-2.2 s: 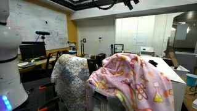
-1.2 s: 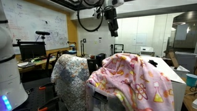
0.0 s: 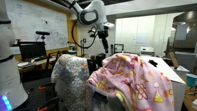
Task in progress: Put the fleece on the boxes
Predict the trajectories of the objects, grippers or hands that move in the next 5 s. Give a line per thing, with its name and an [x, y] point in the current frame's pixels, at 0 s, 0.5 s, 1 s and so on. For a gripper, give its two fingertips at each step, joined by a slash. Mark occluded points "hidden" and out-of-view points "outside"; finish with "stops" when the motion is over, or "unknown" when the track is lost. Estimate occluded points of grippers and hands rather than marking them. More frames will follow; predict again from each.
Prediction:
gripper: [107, 53]/[105, 49] [106, 55]/[105, 50] [105, 60]/[104, 54] [105, 58]/[102, 53] [108, 60]/[104, 55] [110, 62]/[106, 57] [111, 63]/[107, 58] [110, 66]/[107, 63] [108, 65]/[108, 65] [106, 61]/[106, 61] [106, 53]/[106, 53]

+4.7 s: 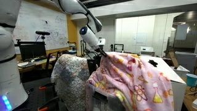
pink patterned fleece blanket: [133, 80] [132, 79] [132, 76] [133, 72] [135, 66] [139, 61] [142, 58] [147, 57] [146, 58] [145, 64] [143, 68]
gripper: [106, 57]/[105, 57] [109, 48]/[109, 48] [120, 33]/[120, 33] [129, 20]/[128, 20] [139, 5]/[139, 4] outside outside outside outside outside outside

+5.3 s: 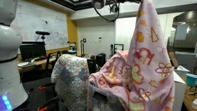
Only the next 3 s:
pink patterned fleece blanket: [142, 70] [140, 74] [138, 77] stops
gripper: [146, 1]/[140, 2] [129, 26]/[125, 25] [114, 45]/[111, 41] [99, 57]/[99, 52] [90, 64]/[90, 59] [82, 68]/[83, 63] [74, 74]/[75, 69]

